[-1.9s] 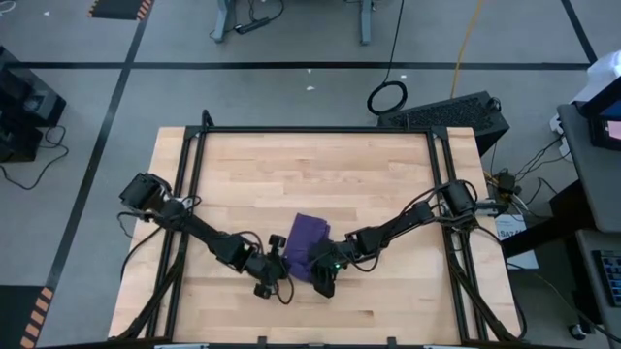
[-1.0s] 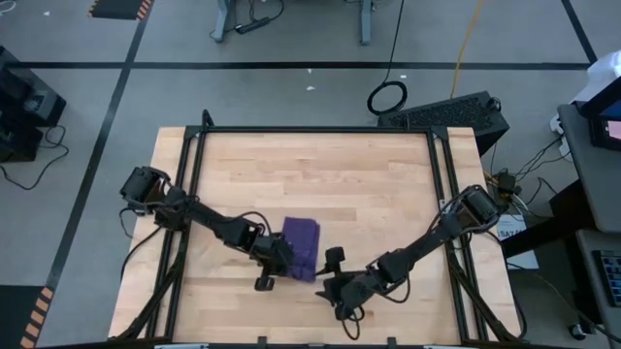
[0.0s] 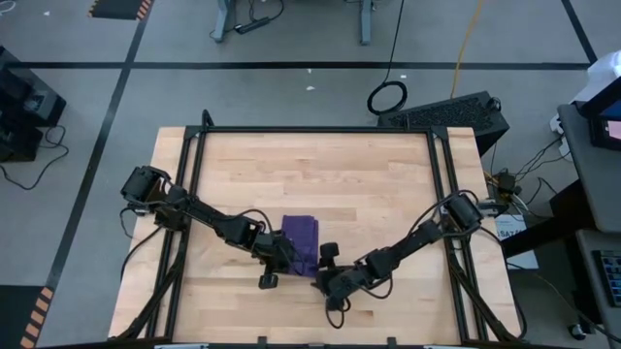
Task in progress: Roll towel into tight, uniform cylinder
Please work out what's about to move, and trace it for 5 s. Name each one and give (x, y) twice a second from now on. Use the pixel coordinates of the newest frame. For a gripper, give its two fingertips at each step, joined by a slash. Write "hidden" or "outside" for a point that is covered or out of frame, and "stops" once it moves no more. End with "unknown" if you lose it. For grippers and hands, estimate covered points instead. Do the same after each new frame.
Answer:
purple towel: (300, 246) (294, 245) (294, 253) (295, 255) (293, 255) (290, 256) (289, 256) (290, 256) (290, 255) (285, 249) (285, 246)
robot's left gripper: (287, 270)/(287, 271) (286, 268)/(284, 277) (286, 266)/(282, 282) (282, 273)/(279, 288) (282, 275)/(280, 280) (273, 276)/(273, 277) (274, 280)/(274, 281) (275, 279)/(274, 280) (274, 279)/(274, 281) (276, 277)/(275, 279) (278, 262)/(276, 273)
robot's right gripper: (311, 283)/(309, 269) (309, 274)/(310, 266) (311, 282)/(312, 280) (309, 281)/(310, 279) (308, 279)/(309, 276) (310, 289)/(309, 276) (307, 292)/(306, 277) (304, 286)/(302, 272) (302, 292)/(299, 279) (301, 276)/(300, 263) (304, 268)/(304, 265)

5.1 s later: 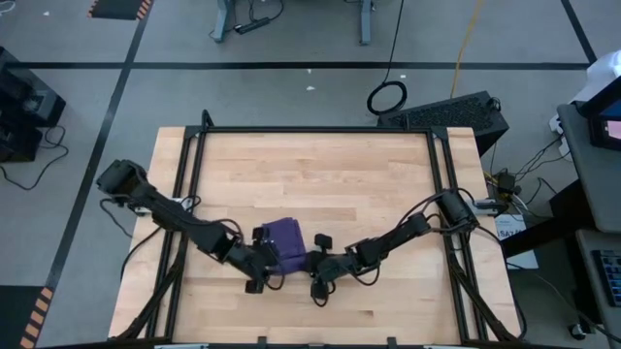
purple towel: (285, 246) (283, 244) (283, 241) (280, 249) (277, 257) (276, 259) (286, 258) (293, 264) (294, 266) (293, 256) (293, 253)
robot's left gripper: (278, 259)/(277, 272) (279, 264)/(279, 279) (276, 262)/(276, 271) (274, 273)/(274, 275) (269, 285)/(269, 287) (271, 284)/(270, 286) (281, 256)/(281, 261) (268, 257)/(269, 266) (276, 250)/(276, 257) (270, 232)/(270, 237) (273, 268)/(272, 274)
robot's right gripper: (304, 269)/(304, 268) (300, 268)/(300, 267) (301, 268)/(301, 265) (304, 278)/(299, 263) (296, 297)/(292, 281) (292, 281)/(291, 271) (311, 275)/(311, 273) (310, 277)/(310, 276) (311, 285)/(312, 284) (307, 274)/(308, 273) (307, 270)/(308, 269)

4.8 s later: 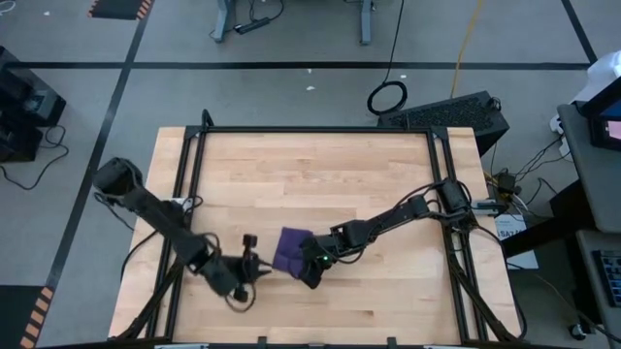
robot's left gripper: (272, 264)/(271, 269) (279, 264)/(277, 276) (284, 260)/(281, 272) (278, 257)/(278, 258) (276, 262)/(276, 263) (275, 269)/(275, 270) (273, 261)/(273, 266) (272, 264)/(271, 274) (278, 269)/(277, 278) (278, 261)/(277, 267) (276, 267)/(276, 268)
robot's right gripper: (307, 271)/(308, 270) (307, 270)/(308, 269) (307, 270)/(308, 269) (305, 268)/(307, 260) (302, 285)/(300, 270) (298, 270)/(298, 257) (300, 267)/(300, 263) (303, 275)/(303, 273) (301, 270)/(302, 268) (300, 270)/(301, 265) (312, 272)/(310, 260)

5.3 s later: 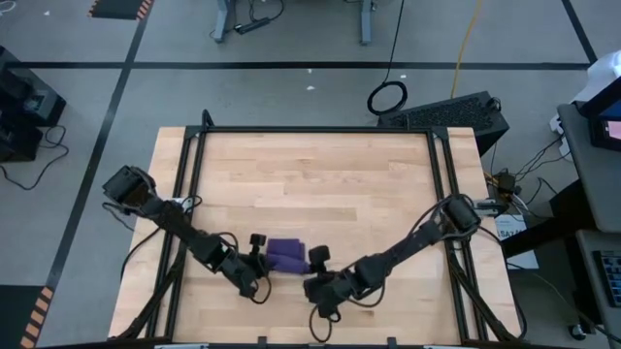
robot's right gripper: (303, 283)/(302, 271) (301, 274)/(299, 263) (301, 269)/(299, 254) (300, 265)/(299, 255) (300, 270)/(300, 268) (302, 270)/(302, 267) (303, 272)/(304, 266) (308, 281)/(306, 266) (307, 271)/(307, 258) (306, 267)/(306, 258) (307, 267)/(308, 264)

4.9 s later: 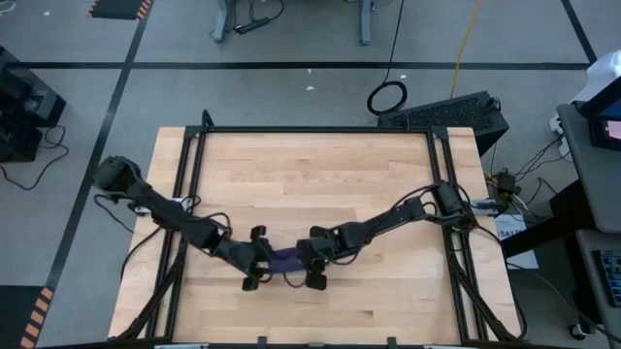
robot's left gripper: (279, 258)/(277, 272) (278, 258)/(277, 273) (283, 264)/(283, 267) (284, 269)/(284, 271) (281, 265)/(281, 267) (280, 260)/(280, 262) (280, 260)/(280, 262) (279, 257)/(277, 266) (281, 255)/(279, 267) (288, 252)/(287, 263) (286, 258)/(286, 259)
robot's right gripper: (307, 267)/(307, 265) (309, 268)/(310, 265) (309, 265)/(310, 262) (319, 271)/(317, 261) (315, 275)/(313, 262) (305, 270)/(302, 258) (304, 261)/(304, 251) (307, 264)/(307, 261) (310, 260)/(310, 258) stops

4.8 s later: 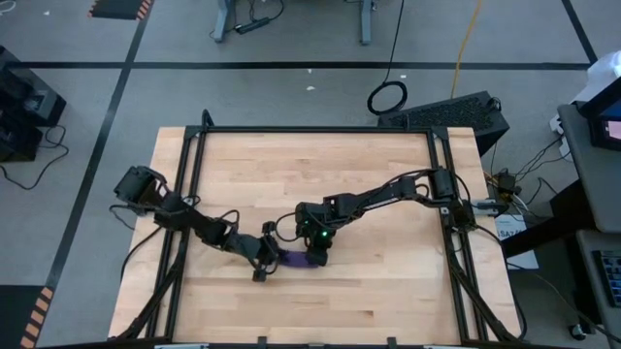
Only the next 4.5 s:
purple towel: (298, 259) (298, 259) (298, 259) (298, 259) (298, 253) (298, 243) (299, 234) (298, 230) (296, 240) (298, 232)
robot's left gripper: (287, 256)/(287, 260) (285, 257)/(285, 258) (284, 261)/(284, 261) (285, 260)/(285, 261) (287, 257)/(287, 257) (283, 246)/(283, 247) (283, 244)/(283, 245) (285, 228)/(285, 229) (284, 244)/(284, 245) (285, 226)/(285, 227)
robot's right gripper: (310, 263)/(311, 260) (311, 263)/(309, 255) (317, 261)/(315, 252) (292, 265)/(292, 262) (300, 258)/(300, 258) (303, 258)/(303, 258) (304, 249)/(304, 249) (309, 242)/(309, 242) (309, 237)/(309, 237) (299, 256)/(299, 256)

